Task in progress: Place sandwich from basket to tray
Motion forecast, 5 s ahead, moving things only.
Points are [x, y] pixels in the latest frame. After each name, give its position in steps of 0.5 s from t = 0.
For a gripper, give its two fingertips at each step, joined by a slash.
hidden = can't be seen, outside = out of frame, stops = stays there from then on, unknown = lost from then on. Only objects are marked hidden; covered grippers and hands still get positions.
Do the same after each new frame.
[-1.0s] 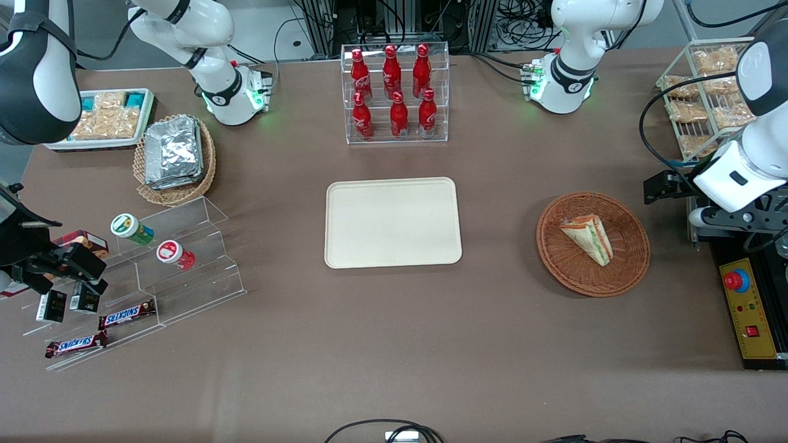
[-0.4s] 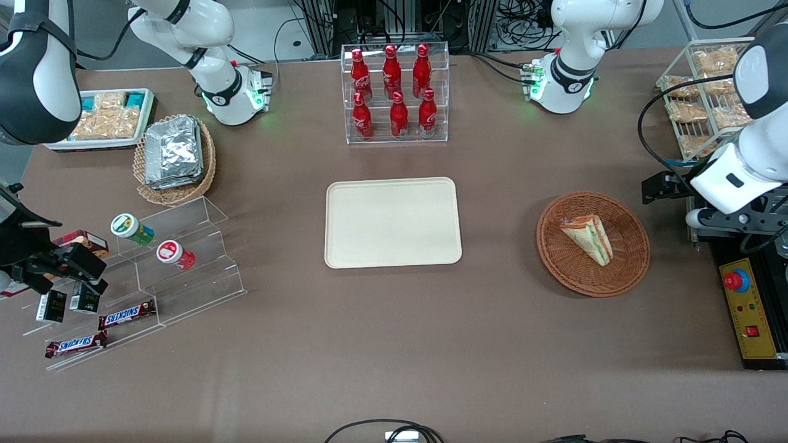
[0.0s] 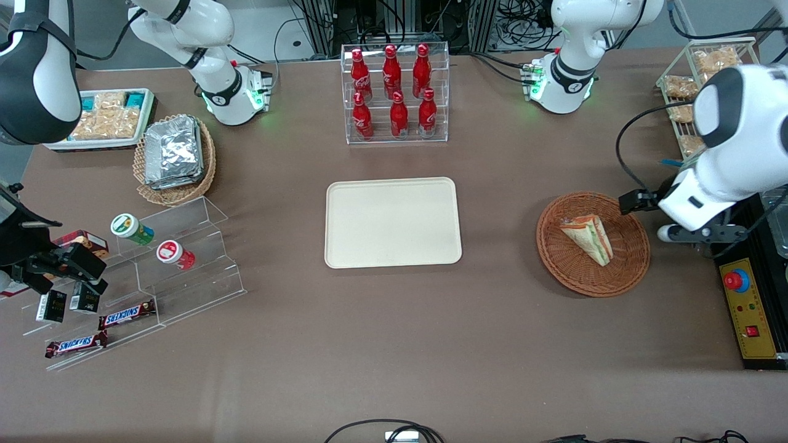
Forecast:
wrapped triangular sandwich: [589, 237] [589, 237] [589, 237] [589, 237] [592, 239] [597, 239] [586, 237] [539, 235] [486, 229] [445, 222] [428, 214]
gripper: [623, 211]/[666, 211] [601, 224]/[637, 217] [589, 227]/[621, 217] [578, 232]/[607, 221] [580, 233]/[596, 226] [589, 233]/[596, 230] [586, 226]/[594, 224] [535, 222]/[544, 222] [475, 217]/[483, 218] [439, 209]/[446, 210] [424, 203]/[431, 204]

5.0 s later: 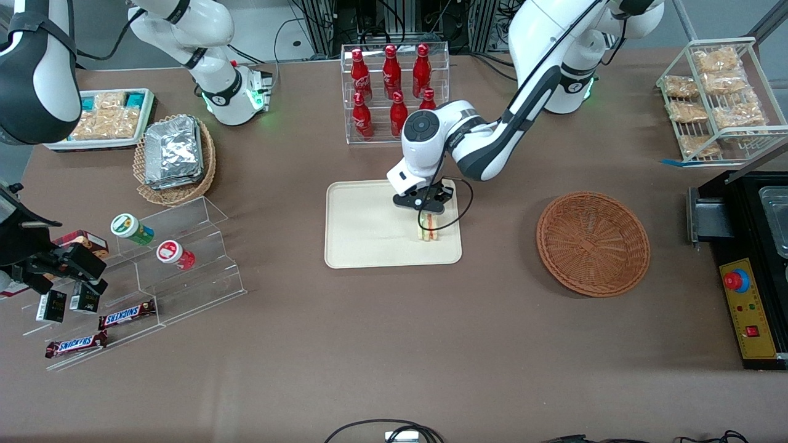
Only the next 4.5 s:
gripper: [424, 203]/[431, 204] [422, 202]/[436, 204] [412, 206]/[440, 209] [421, 231]/[455, 229] [458, 253]/[494, 243] [518, 265]/[556, 250] [577, 252]/[620, 240] [611, 241]/[656, 233] [650, 205]/[700, 205] unknown

